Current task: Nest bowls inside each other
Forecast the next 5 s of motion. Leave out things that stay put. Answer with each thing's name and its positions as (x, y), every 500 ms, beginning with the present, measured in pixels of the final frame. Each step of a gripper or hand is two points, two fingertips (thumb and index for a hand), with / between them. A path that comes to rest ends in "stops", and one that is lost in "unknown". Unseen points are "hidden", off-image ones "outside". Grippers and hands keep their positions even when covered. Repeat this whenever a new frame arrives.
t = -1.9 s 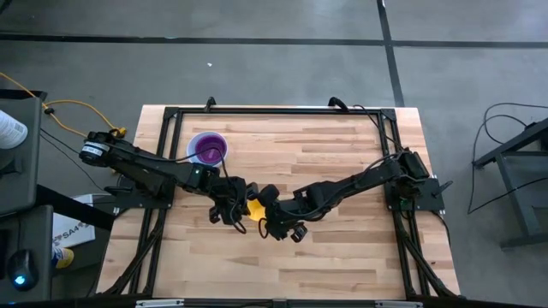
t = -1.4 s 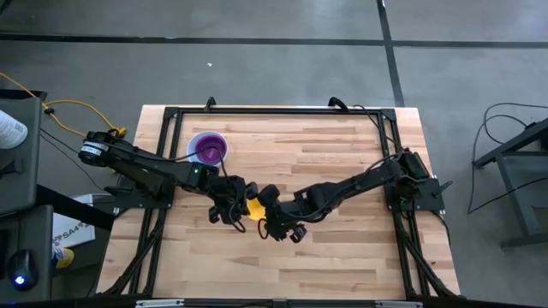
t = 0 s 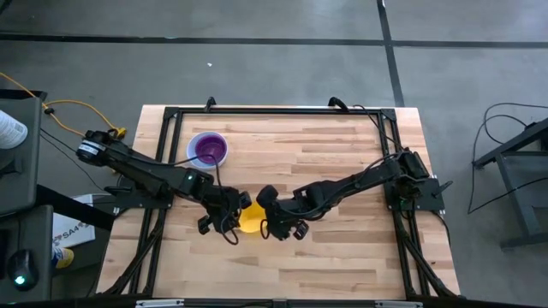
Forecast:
yellow bowl: (253, 217) (253, 217) (245, 187) (225, 154) (213, 137) (210, 137) (209, 144) stops
robot's left gripper: (239, 226)/(239, 226) (238, 227)/(238, 227) (234, 199)/(234, 199) (219, 167)/(219, 167) (209, 150)/(209, 150) (212, 153)/(212, 153) (208, 159)/(208, 159) (213, 158)/(213, 161) (214, 155)/(214, 158) (230, 147)/(230, 151) (233, 144)/(233, 148)
robot's right gripper: (271, 223)/(266, 217) (273, 203)/(268, 199) (277, 182)/(275, 177) (291, 187)/(291, 180) (294, 204)/(294, 197) (294, 207)/(294, 200) (294, 207)/(294, 200) (295, 209)/(294, 202) (291, 210)/(291, 202) (282, 206)/(283, 199) (272, 200)/(272, 192)

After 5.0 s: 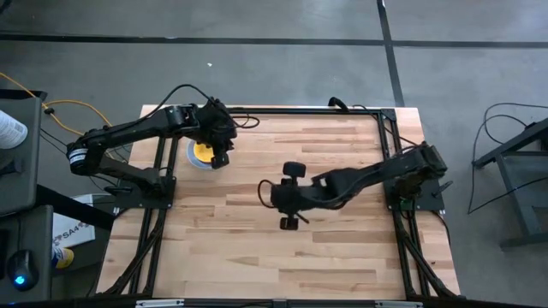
robot's right gripper: (272, 200)/(272, 192) (275, 210)/(274, 201) (282, 228)/(279, 220) (305, 219)/(302, 211) (330, 215)/(327, 208) (340, 217)/(337, 210) (348, 221)/(345, 214) (353, 218)/(350, 211) stops

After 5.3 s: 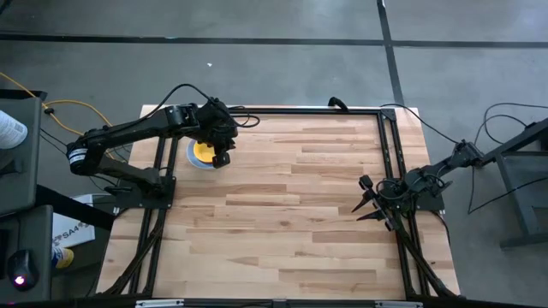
robot's left gripper: (234, 143)/(235, 147) (234, 143)/(235, 147) (234, 143)/(235, 147) (236, 146)/(236, 149) (227, 158)/(228, 161) (220, 165)/(221, 169) stops

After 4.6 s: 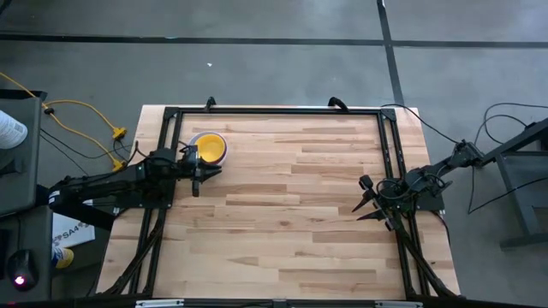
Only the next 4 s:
human hand: outside outside outside outside outside outside (2, 295)/(13, 289) (8, 259)/(24, 252) (9, 263)/(23, 257)

